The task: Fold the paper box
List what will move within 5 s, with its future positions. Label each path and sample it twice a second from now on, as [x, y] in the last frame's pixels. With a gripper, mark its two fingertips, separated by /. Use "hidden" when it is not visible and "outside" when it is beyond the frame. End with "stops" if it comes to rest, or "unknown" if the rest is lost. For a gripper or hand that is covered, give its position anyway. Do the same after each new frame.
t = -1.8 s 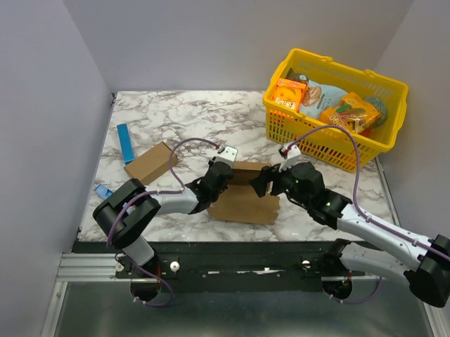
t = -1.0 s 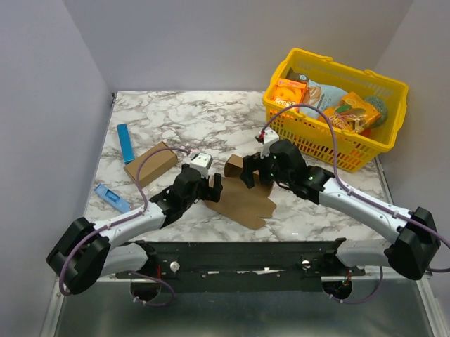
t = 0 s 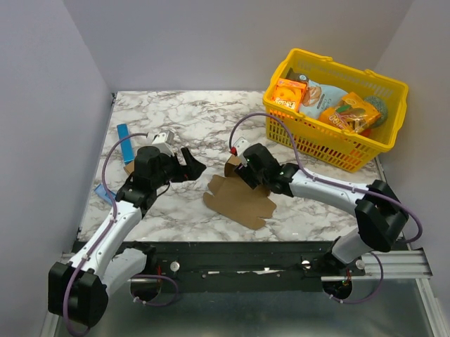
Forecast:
brown paper box with flaps: [240, 192] [239, 184] [236, 179] [237, 180] [240, 180] [238, 179] [234, 178] [237, 178] [237, 178] [236, 179] [233, 178]
robot's left gripper: [186, 166]/[205, 166] [182, 160]/[201, 162] [183, 163]/[202, 164] [179, 171]/[198, 168] [184, 184]/[202, 179] [205, 165]/[223, 164] [231, 148]/[245, 153] [197, 125]/[217, 128] [174, 188]/[193, 184] [189, 209]/[206, 203] [201, 192]/[218, 186]
robot's right gripper: [250, 176]/[262, 163] [256, 169]/[261, 164] [252, 179]/[258, 177] [239, 185]/[256, 183] [260, 174]/[279, 174] [260, 193]/[277, 192] [246, 207]/[263, 202] [265, 174]/[284, 172] [272, 167]/[293, 169] [271, 167]/[290, 169] [263, 192]/[282, 190]

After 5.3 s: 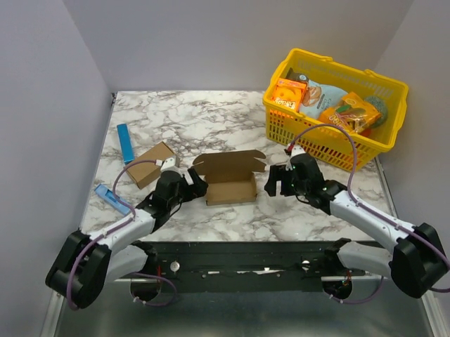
brown paper box with flaps: [230, 177] [230, 177] [230, 177] [232, 177] [236, 176] [238, 171] [237, 153] [233, 161] [226, 172] [225, 176] [225, 178]
robot's left gripper: [189, 188]/[207, 184] [187, 179]/[206, 180] [189, 174]/[203, 177] [194, 170]/[202, 172] [203, 173]/[205, 174] [214, 175]/[214, 175] [220, 178]/[220, 178] [198, 164]/[218, 170] [191, 149]/[210, 157] [185, 153]/[203, 161] [195, 152]/[203, 157]
robot's right gripper: [266, 187]/[285, 184] [259, 172]/[277, 166] [255, 169]/[269, 162] [256, 165]/[263, 161] [257, 164]/[261, 162] [259, 163]/[261, 162] [259, 162]/[259, 162] [256, 165]/[256, 165] [248, 174]/[248, 174] [249, 178]/[249, 178] [249, 178]/[249, 178]

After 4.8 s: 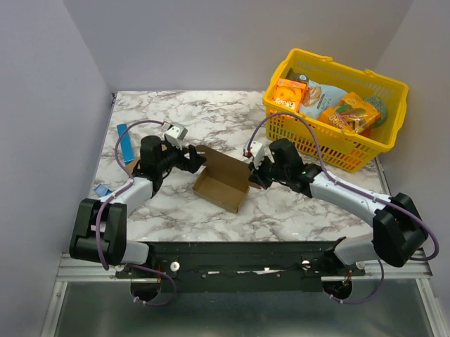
brown paper box with flaps: [224, 179] [225, 177] [236, 177] [237, 174] [239, 172] [242, 173] [244, 175] [245, 173] [247, 176] [249, 178] [249, 182]
robot's left gripper: [190, 149]/[205, 157] [202, 156]/[203, 157] [211, 164]/[211, 164] [211, 164]/[211, 164] [212, 164]/[212, 164] [217, 167]/[217, 167] [220, 169]/[220, 169] [221, 166]/[221, 166] [225, 167]/[225, 167] [228, 168]/[228, 168] [229, 173]/[229, 173]
robot's right gripper: [249, 179]/[249, 179] [251, 177]/[251, 177] [255, 175]/[265, 166] [266, 169]/[275, 163] [269, 168]/[269, 168] [265, 170]/[265, 170] [265, 177]/[265, 177] [267, 175]/[267, 175] [269, 178]/[269, 178] stops

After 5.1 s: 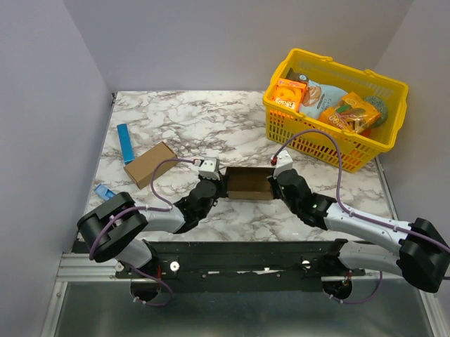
brown paper box with flaps: [250, 183] [250, 185] [252, 186] [253, 187] [257, 189] [261, 191] [262, 191] stops
robot's left gripper: [228, 176]/[228, 176] [229, 181]/[229, 181] [226, 180]/[226, 180] [228, 183]/[228, 183] [228, 185]/[230, 185] [211, 185]/[233, 193] [222, 169]/[240, 176] [234, 178]/[244, 181] [237, 186]/[244, 187] [238, 186]/[245, 187] [238, 179]/[245, 180]
robot's right gripper: [270, 179]/[270, 179] [268, 188]/[277, 185] [263, 204]/[273, 198] [261, 180]/[271, 175] [257, 188]/[267, 187] [258, 193]/[268, 191] [253, 193]/[270, 189] [254, 181]/[276, 175] [260, 187]/[281, 181] stops

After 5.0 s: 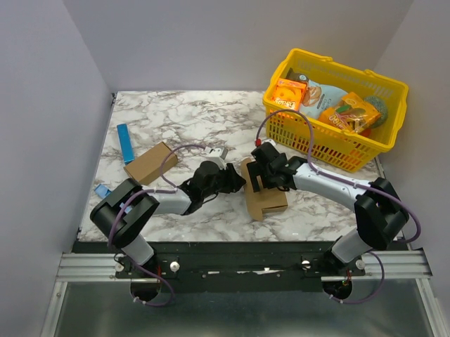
brown paper box with flaps: [264, 190] [268, 191] [278, 188] [283, 187] [282, 188] [277, 189] [274, 188] [274, 189] [268, 192] [262, 194] [257, 194]
robot's left gripper: [238, 179]/[245, 180] [251, 184]/[253, 184] [251, 186]/[254, 186] [249, 185]/[258, 187] [243, 179]/[257, 181] [254, 178]/[260, 179] [255, 181]/[257, 181] [256, 182]/[262, 183] [251, 179]/[263, 181] [218, 183]/[235, 185] [215, 175]/[230, 176]
robot's right gripper: [257, 186]/[278, 179] [255, 187]/[276, 180] [259, 186]/[280, 180] [271, 179]/[293, 176] [283, 185]/[305, 186] [273, 187]/[292, 188] [271, 187]/[289, 188] [270, 186]/[288, 188] [270, 186]/[288, 187] [256, 192]/[273, 189] [266, 179]/[285, 174]

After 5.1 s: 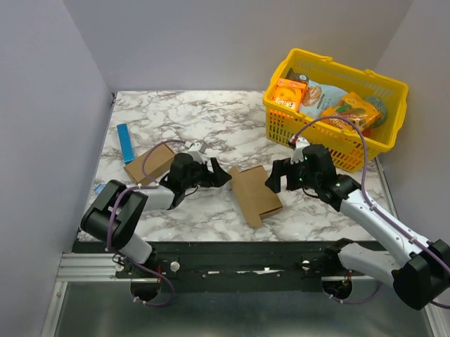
brown paper box with flaps: [256, 194] [256, 194] [258, 194] [260, 194] [257, 195] [257, 195] [258, 194] [258, 193] [249, 196] [245, 192] [246, 193]
robot's left gripper: [217, 174]/[231, 176] [228, 175]/[236, 174] [238, 171]/[240, 170] [241, 168]/[241, 168] [238, 171]/[238, 171] [237, 172]/[237, 172] [235, 173]/[237, 172] [212, 158]/[222, 155] [189, 154]/[204, 152] [204, 159]/[215, 164] [214, 162]/[220, 171]
robot's right gripper: [266, 183]/[285, 177] [264, 194]/[282, 186] [261, 196]/[279, 188] [251, 198]/[270, 187] [234, 202]/[256, 191] [245, 205]/[263, 195] [254, 201]/[260, 196] [255, 199]/[255, 199] [251, 190]/[251, 190] [249, 193]/[249, 193] [249, 194]/[249, 194]

